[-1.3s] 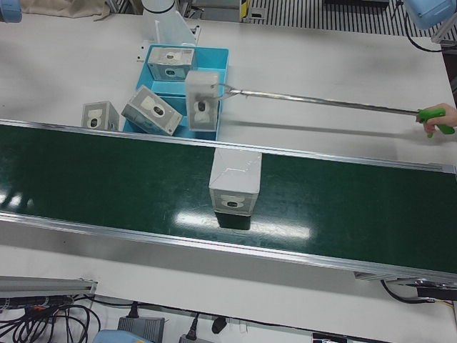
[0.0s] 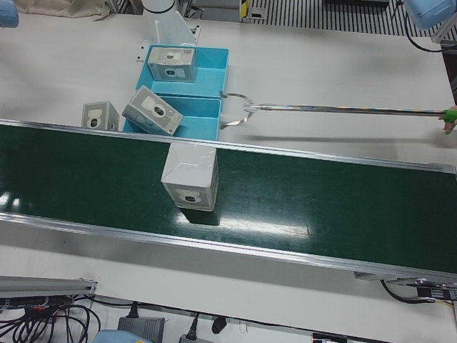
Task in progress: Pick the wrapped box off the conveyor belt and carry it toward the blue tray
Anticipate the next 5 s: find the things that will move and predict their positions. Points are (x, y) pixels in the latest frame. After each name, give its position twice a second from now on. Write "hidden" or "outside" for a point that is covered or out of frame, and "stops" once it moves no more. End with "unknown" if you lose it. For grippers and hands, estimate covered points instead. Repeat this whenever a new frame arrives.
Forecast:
large wrapped white box: (191, 177) (173, 175) (155, 173) (139, 171) (125, 169) (112, 167) (100, 166) (83, 164) (65, 162) (49, 160) (37, 158)
small wrapped box: (151, 112) (252, 128) (353, 143) (418, 153) (422, 153) (431, 153) (452, 154) (451, 153) (449, 152) stops
metal grabber tool with green handle: (340, 110) (371, 101) (402, 92) (411, 90) (383, 102) (364, 110) stops

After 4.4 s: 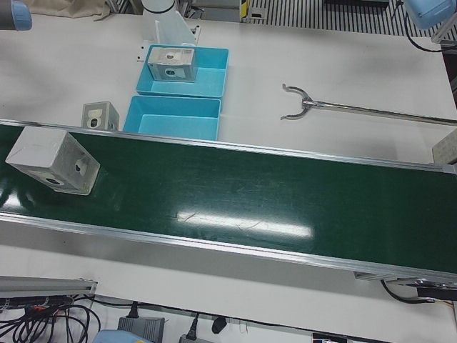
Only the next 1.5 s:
large wrapped white box: (53, 161) (41, 159) (39, 146) (46, 126)

